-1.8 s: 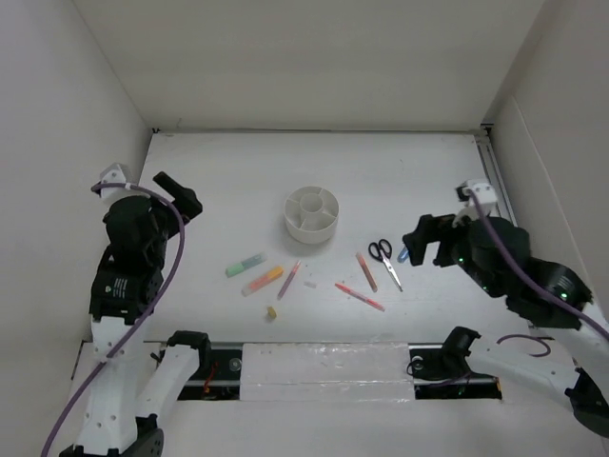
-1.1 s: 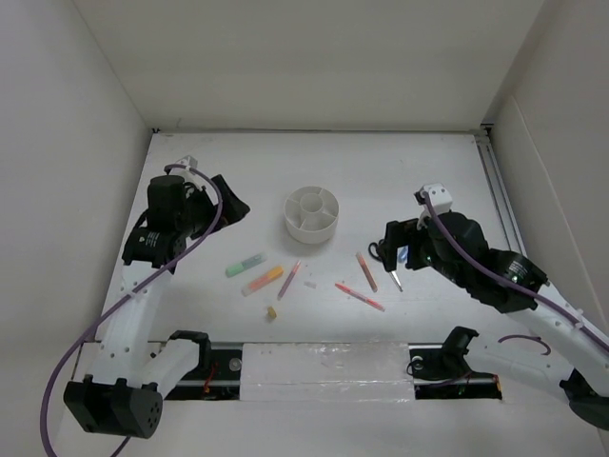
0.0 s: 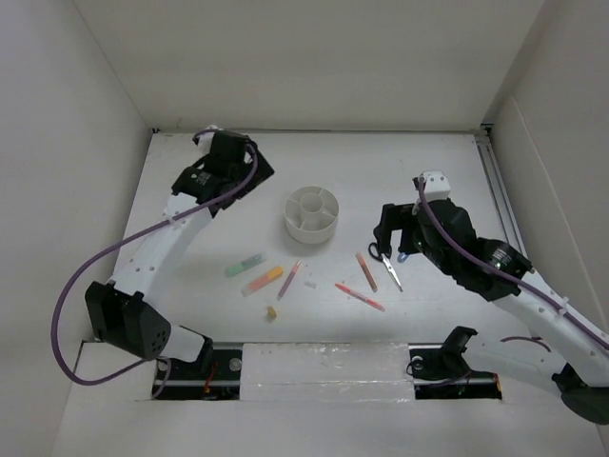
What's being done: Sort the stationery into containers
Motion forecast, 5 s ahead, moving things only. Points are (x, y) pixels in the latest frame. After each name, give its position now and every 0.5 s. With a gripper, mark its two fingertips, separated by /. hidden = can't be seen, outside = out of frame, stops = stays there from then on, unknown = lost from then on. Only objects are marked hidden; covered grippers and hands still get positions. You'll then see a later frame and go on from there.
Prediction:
robot's left gripper: (234, 192)/(264, 170) (279, 244)/(307, 221) (298, 264)/(325, 244) (299, 285)/(320, 269) (302, 292)/(319, 278) (305, 291)/(319, 279) (305, 291)/(315, 283) (308, 289)/(309, 287) (313, 281)/(314, 280) (253, 217)/(254, 216) (243, 220)/(244, 219)
robot's right gripper: (375, 229)/(412, 224) (386, 225)/(422, 223) (381, 251)/(413, 243) (375, 263)/(405, 252) (377, 269)/(404, 255) (379, 273)/(403, 256) (379, 275)/(403, 257) (380, 276)/(403, 258) (375, 275)/(398, 258) (345, 280)/(371, 267) (338, 299)/(363, 287)

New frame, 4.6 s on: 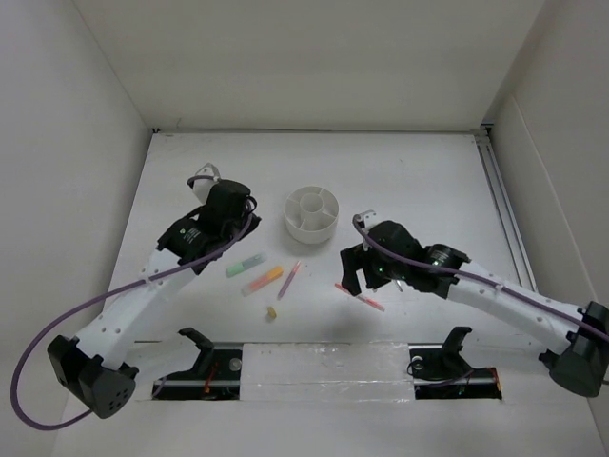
clear pen cap: hidden hidden hidden hidden hidden hidden hidden hidden (290, 189) (301, 215) (302, 218)
thin coral highlighter pen: (360, 297) (360, 297) (360, 298) (357, 304) (354, 309) (351, 311) (343, 303) (332, 282) (317, 269) (311, 265) (308, 266)
robot's left gripper: (251, 217)/(253, 216) (240, 220)/(242, 219) (236, 224)/(237, 224) (235, 226)/(237, 225) (235, 226)/(237, 225) (234, 226)/(235, 225) (239, 220)/(240, 220) (265, 191)/(267, 191) (293, 193)/(294, 193) (303, 216)/(303, 216) (302, 216)/(303, 217)
robot's right gripper: (343, 284)/(369, 271) (338, 300)/(362, 289) (336, 298)/(356, 289) (339, 301)/(364, 295) (344, 313)/(369, 306) (347, 316)/(358, 313) (349, 317)/(350, 317) (330, 268)/(330, 268) (315, 271)/(315, 270) (308, 267)/(308, 266) (306, 268)/(306, 267)

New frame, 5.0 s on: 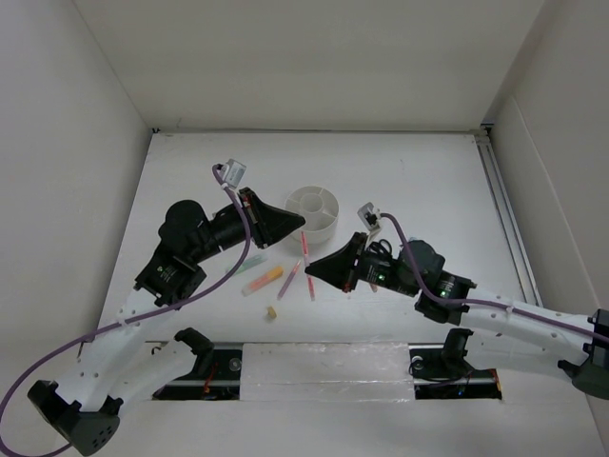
clear pen cap: (302, 218) (302, 220) (304, 222) (304, 223) (304, 225) (304, 227) (304, 227) (308, 229) stops
robot's left gripper: (302, 217)/(303, 218) (302, 218)/(303, 218) (304, 221)/(304, 222) (305, 222)/(305, 223) (305, 225)/(305, 226) (305, 226)/(305, 227) (304, 226)/(305, 227) (310, 229)/(310, 230) (313, 231)/(314, 232) (313, 227)/(314, 228) (310, 225)/(311, 226)
robot's right gripper: (306, 267)/(306, 267) (307, 266)/(308, 265) (308, 265)/(308, 265) (306, 264)/(307, 264) (308, 264)/(308, 263) (307, 261)/(307, 261) (306, 259)/(306, 259) (310, 262)/(310, 262) (314, 263)/(314, 263) (315, 259)/(315, 259) (316, 255)/(316, 255)

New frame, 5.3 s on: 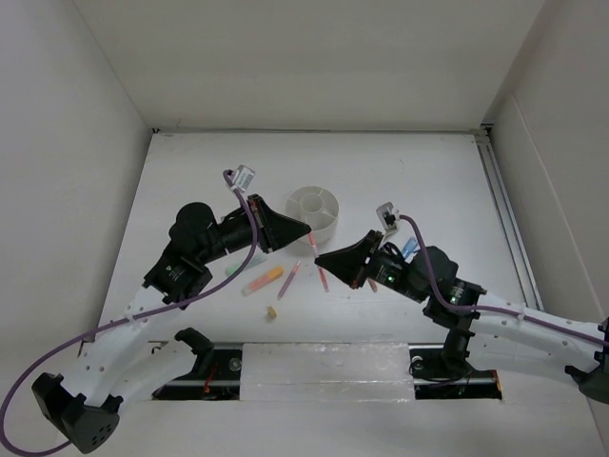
clear pen cap: (308, 227) (305, 225) (303, 223) (301, 221) (302, 222) (302, 223) (298, 221) (292, 206) (299, 164) (290, 157) (307, 158)
thin coral highlighter pen: (318, 258) (313, 257) (308, 255) (303, 254) (303, 255) (303, 257) (299, 254) (295, 238) (303, 189) (296, 176) (311, 176)
robot's left gripper: (307, 225)/(308, 226) (305, 225)/(306, 226) (304, 223)/(305, 224) (301, 220)/(302, 221) (300, 222)/(301, 223) (303, 226)/(304, 226) (298, 221)/(304, 224) (271, 176)/(294, 180) (241, 222)/(275, 220) (209, 228)/(244, 217) (207, 230)/(242, 218)
robot's right gripper: (317, 256)/(317, 255) (311, 255)/(312, 255) (309, 253)/(309, 253) (304, 250)/(304, 250) (299, 251)/(299, 251) (305, 254)/(306, 254) (298, 253)/(298, 252) (292, 246)/(292, 246) (303, 192)/(303, 191) (297, 177)/(297, 177) (310, 177)/(310, 177)

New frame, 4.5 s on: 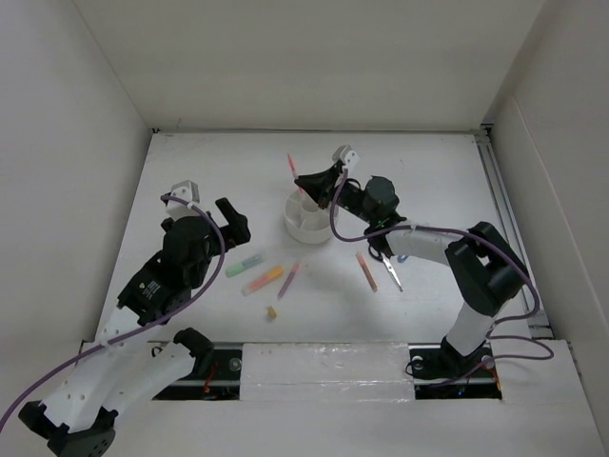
clear pen cap: (289, 157) (307, 158) (305, 167) (302, 180) (301, 185) hidden (302, 185) stops
thin coral highlighter pen: (296, 176) (311, 176) (309, 186) (307, 196) (307, 199) hidden (307, 199) stops
robot's right gripper: (296, 178)/(297, 178) (311, 178)/(311, 178) (311, 190)/(311, 190) (308, 195)/(310, 192) (303, 205)/(315, 188) (288, 177)/(318, 163) (342, 237)/(366, 231) (352, 253)/(372, 251) (356, 262)/(372, 260) (357, 264)/(367, 262) (360, 265)/(360, 264)

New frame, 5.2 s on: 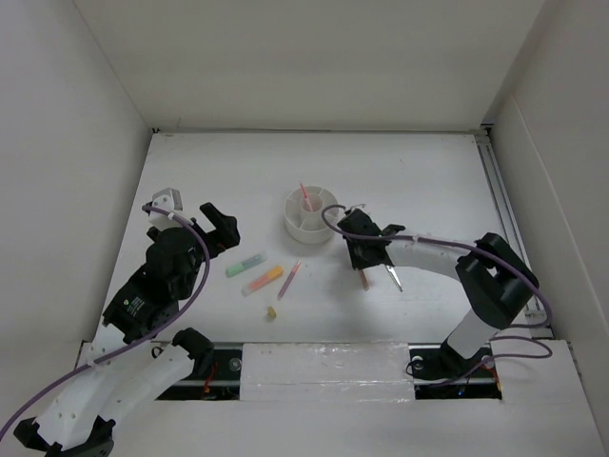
brown pen with orange cap: (361, 269) (358, 221) (307, 175) (302, 176) (303, 185) (305, 190) (310, 202) stops
robot's left gripper: (198, 231)/(233, 218) (197, 231)/(231, 216) (195, 232)/(230, 216) (196, 232)/(231, 217) (197, 230)/(232, 216) (197, 229)/(232, 215) (198, 229)/(233, 215) (195, 230)/(230, 215) (179, 237)/(212, 216) stops
robot's right gripper: (357, 264)/(358, 264) (356, 214)/(358, 214) (304, 170)/(305, 169) (295, 173)/(295, 172) (300, 181)/(300, 180) (301, 185)/(301, 184) (305, 197)/(308, 184) (297, 173)/(318, 152) (287, 252)/(319, 257) (299, 261)/(326, 271) (290, 259)/(310, 267)

